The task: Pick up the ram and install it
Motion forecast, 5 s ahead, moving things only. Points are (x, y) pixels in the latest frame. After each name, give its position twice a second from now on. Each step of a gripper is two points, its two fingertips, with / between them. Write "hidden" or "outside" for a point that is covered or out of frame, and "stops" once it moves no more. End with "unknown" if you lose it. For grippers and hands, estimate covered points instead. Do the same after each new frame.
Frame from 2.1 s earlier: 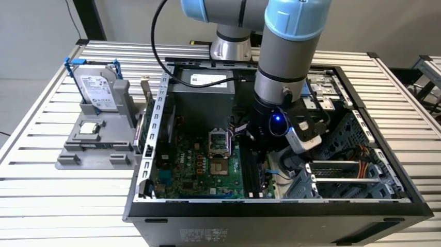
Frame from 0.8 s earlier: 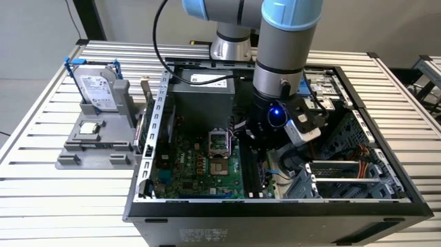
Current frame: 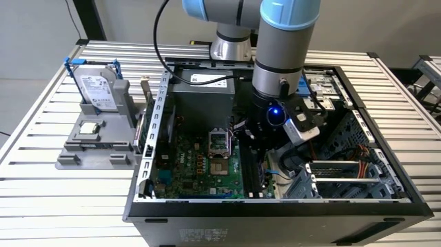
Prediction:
gripper: (259, 159)/(259, 159) (259, 160)/(259, 160) (259, 160)/(259, 160) (259, 160)/(259, 160) (258, 161)/(258, 161) (257, 161)/(257, 161) (257, 161)/(257, 161) (258, 162)/(258, 162) (257, 164)/(257, 164) (277, 160)/(239, 160) (278, 157)/(240, 156)

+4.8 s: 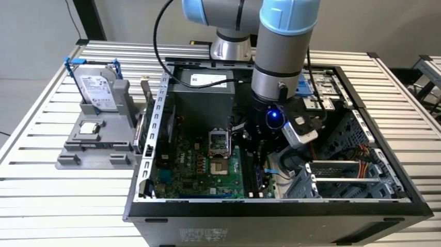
gripper: (277, 159)/(239, 159) (280, 154)/(240, 153) (281, 150)/(241, 150) (261, 155)/(261, 155) (261, 155)/(261, 155) (261, 155)/(261, 155) (260, 154)/(260, 154) (257, 148)/(257, 148) (255, 142)/(255, 142) (256, 137)/(256, 137) (259, 137)/(259, 137)

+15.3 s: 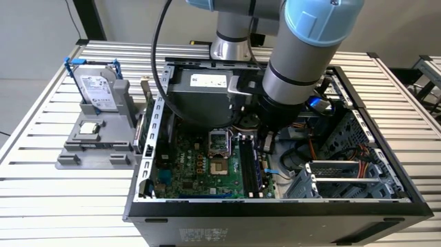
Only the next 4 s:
gripper: (258, 148)/(258, 148) (258, 149)/(258, 149) (259, 150)/(259, 150) (259, 152)/(259, 152) (259, 153)/(259, 153) (258, 155)/(258, 155) (258, 158)/(258, 158) (259, 154)/(259, 154) (261, 148)/(261, 148)

